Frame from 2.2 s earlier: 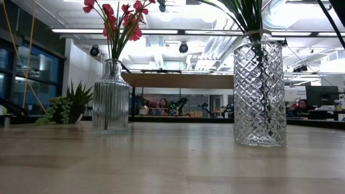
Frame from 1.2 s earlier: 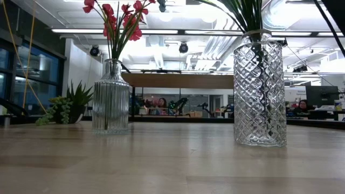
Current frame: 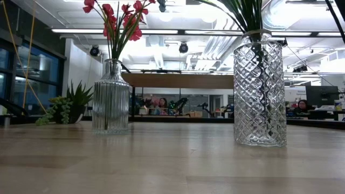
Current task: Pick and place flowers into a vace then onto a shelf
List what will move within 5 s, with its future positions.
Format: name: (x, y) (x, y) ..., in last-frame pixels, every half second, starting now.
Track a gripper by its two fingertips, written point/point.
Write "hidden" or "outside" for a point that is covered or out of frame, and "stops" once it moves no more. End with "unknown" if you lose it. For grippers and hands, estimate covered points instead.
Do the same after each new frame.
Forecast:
flower stem with broad green leaves: hidden hidden hidden hidden hidden hidden (92, 4) (104, 5) (115, 6) (118, 8) (118, 10)
robot's left gripper: outside outside outside outside outside outside outside outside outside outside (126, 5)/(127, 3)

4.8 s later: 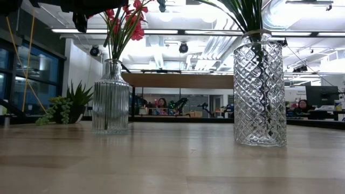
flower stem with broad green leaves: (118, 9) (118, 12) (121, 13) (124, 13) (125, 12) (125, 10) (125, 12) (119, 17) (115, 11) (115, 12) (117, 15)
robot's left gripper: (127, 2)/outside (126, 8)/(126, 6) (130, 6)/(130, 4) (132, 8)/(132, 6) (132, 7)/(132, 5) (132, 9)/(132, 7) (131, 6)/(131, 5) (127, 12)/(127, 10) outside (121, 8)/(121, 5) (130, 12)/(130, 10)

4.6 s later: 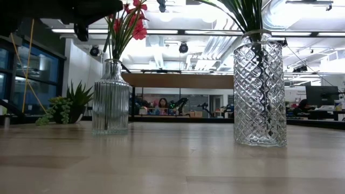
flower stem with broad green leaves: (115, 13) (117, 16) (119, 19) (122, 22) (125, 24) (127, 26) (128, 27) (144, 29) (141, 27) stops
robot's left gripper: (121, 7)/(121, 5) (130, 13)/(130, 10) (127, 17)/(127, 15) (128, 18)/(128, 16) (130, 22)/(130, 20) (130, 25)/(130, 22) (130, 28)/(129, 26) (130, 31)/(129, 22) (130, 29)/(128, 19) (129, 21)/(126, 9) (121, 18)/(116, 6)

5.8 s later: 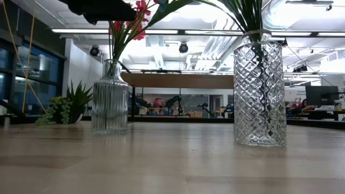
flower stem with broad green leaves: (141, 27) (141, 27) (141, 27) (141, 27) (140, 26) (140, 26) (139, 27) (139, 30) (136, 32) (133, 32) (128, 32)
robot's left gripper: (134, 18)/(134, 14) (138, 22)/(138, 18) (144, 18)/(146, 14) (142, 23)/(144, 21) (143, 34)/(145, 33) (143, 34)/(144, 34) (142, 34)/(143, 34) (140, 38)/(141, 38) (132, 36)/(134, 36) (126, 46)/(127, 45) (124, 49)/(126, 48)

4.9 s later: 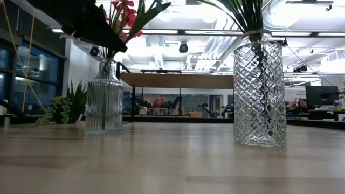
flower stem with broad green leaves: (130, 32) (122, 29) (122, 28) (127, 30) stops
robot's left gripper: (125, 48)/(126, 48) (123, 51)/(125, 49) (124, 49)/(126, 46) (127, 40)/(129, 38) (125, 44)/(126, 42) (126, 38)/(129, 36) (125, 36)/(126, 33) (112, 9)/(113, 4) outside outside outside

